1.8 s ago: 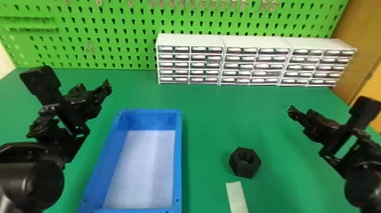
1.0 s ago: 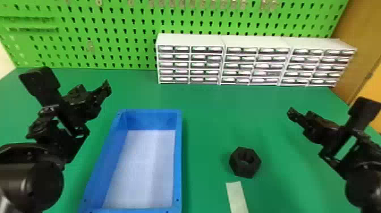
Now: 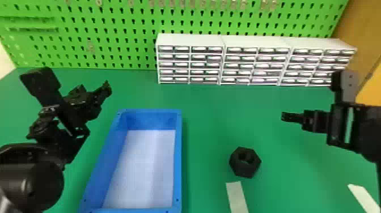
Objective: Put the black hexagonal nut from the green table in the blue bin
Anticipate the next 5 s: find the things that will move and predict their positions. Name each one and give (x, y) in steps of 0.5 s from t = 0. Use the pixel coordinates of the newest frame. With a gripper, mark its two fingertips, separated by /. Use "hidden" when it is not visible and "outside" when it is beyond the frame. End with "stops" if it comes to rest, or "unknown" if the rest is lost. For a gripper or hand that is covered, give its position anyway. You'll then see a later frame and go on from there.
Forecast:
robot's right gripper: (282, 115)/(300, 117) (277, 124)/(296, 124) (266, 126)/(285, 124) (253, 139)/(270, 136) (251, 145)/(269, 143) (255, 149)/(273, 146) (254, 154)/(272, 152) (251, 152)/(269, 150) (248, 154)/(265, 152) (247, 157)/(264, 155) (247, 160)/(264, 158)

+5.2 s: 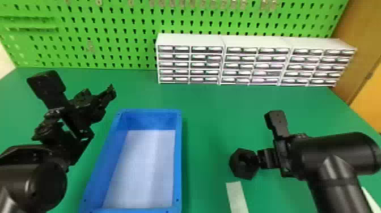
black hexagonal nut: (244, 164) (244, 164) (245, 163) (245, 162) (251, 151) (256, 119) (257, 77) (223, 62) (177, 83) (170, 100) (163, 117)
robot's right gripper: (246, 161)/(263, 159) (247, 161)/(260, 159) (249, 160)/(255, 159) (248, 160)/(254, 159) (252, 153)/(258, 152) (271, 113)/(278, 112) (262, 72)/(269, 71) (228, 57)/(235, 55) (183, 78)/(189, 75) (163, 97)/(168, 94) (158, 103)/(164, 99)

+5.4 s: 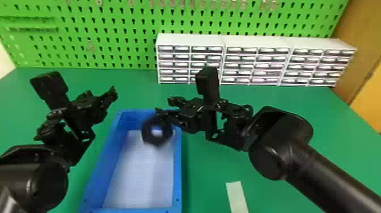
black hexagonal nut: (157, 131) (152, 134) stops
robot's left gripper: (91, 91)/(112, 88) (91, 91)/(113, 88) (91, 91)/(112, 88) (90, 92)/(112, 88) (88, 93)/(110, 88) (87, 92)/(109, 88) (84, 91)/(106, 87) (81, 91)/(103, 86) (78, 92)/(100, 87) stops
robot's right gripper: (156, 108)/(166, 100) (155, 114)/(173, 101) (160, 109)/(179, 96) (197, 95)/(216, 89) (236, 91)/(256, 89) (261, 89)/(281, 90) (265, 91)/(284, 93) (281, 97)/(300, 102) (288, 103)/(307, 107) (297, 109)/(316, 114) (300, 112)/(319, 117)

